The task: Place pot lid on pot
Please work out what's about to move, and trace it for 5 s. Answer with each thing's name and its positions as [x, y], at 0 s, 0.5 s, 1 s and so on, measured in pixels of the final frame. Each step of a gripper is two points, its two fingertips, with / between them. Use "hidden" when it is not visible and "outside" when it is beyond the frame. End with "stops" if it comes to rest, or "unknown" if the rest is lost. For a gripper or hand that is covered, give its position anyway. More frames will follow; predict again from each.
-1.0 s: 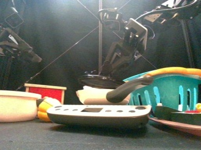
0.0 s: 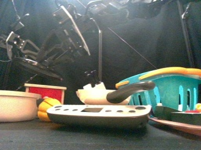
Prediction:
dark transparent pot lid: [38, 69] [20, 76] [19, 82] [18, 87] [17, 87] [15, 83] [15, 89] [16, 89] [20, 87] [23, 84] [24, 84]
cream pot: [17, 106] [17, 106] [17, 106] [17, 106] [16, 106] [16, 106] [17, 106] [19, 106] [20, 106] stops
robot's left gripper: [47, 47]/[49, 38] [45, 50]/[48, 42] [45, 51]/[47, 43] [44, 52]/[47, 44] stops
robot's right gripper: [30, 59]/[42, 68] [7, 67]/[23, 75] [3, 75]/[20, 82] [3, 79]/[19, 86] outside/[17, 87] outside/[15, 82] outside/[15, 88] outside/[17, 92] [3, 87]/[20, 93] [6, 83]/[23, 89] [11, 77]/[28, 83]

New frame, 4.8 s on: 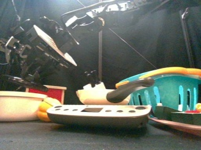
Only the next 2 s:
dark transparent pot lid: [25, 83] [23, 84] [21, 86] [22, 87] [22, 89]
robot's right gripper: [10, 78]/[27, 84] [14, 78]/[30, 84] [5, 77]/[23, 83] [5, 83]/[23, 89] [7, 85]/[25, 90]

